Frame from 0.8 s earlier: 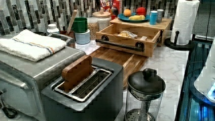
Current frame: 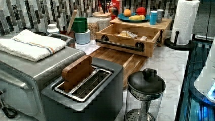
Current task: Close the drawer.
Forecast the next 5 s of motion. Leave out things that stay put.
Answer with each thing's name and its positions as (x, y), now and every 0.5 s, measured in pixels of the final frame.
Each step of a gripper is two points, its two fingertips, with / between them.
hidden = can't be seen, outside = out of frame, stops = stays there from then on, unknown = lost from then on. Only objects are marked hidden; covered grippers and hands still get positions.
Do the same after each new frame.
wooden drawer with black handle: (128, 40) (128, 40) (128, 40) (128, 40) (128, 40) (128, 40) (128, 39) (129, 39) (131, 37) (133, 35) (136, 32)
black robot gripper: (104, 14)/(107, 13) (94, 14)/(109, 12) (90, 23)/(103, 21) (96, 37)/(99, 36) (101, 51)/(103, 51) (109, 58)/(110, 58) (112, 55)/(114, 54) (115, 50)/(117, 50) (118, 48)/(120, 47) (119, 46)/(121, 45) (123, 42)/(124, 41)

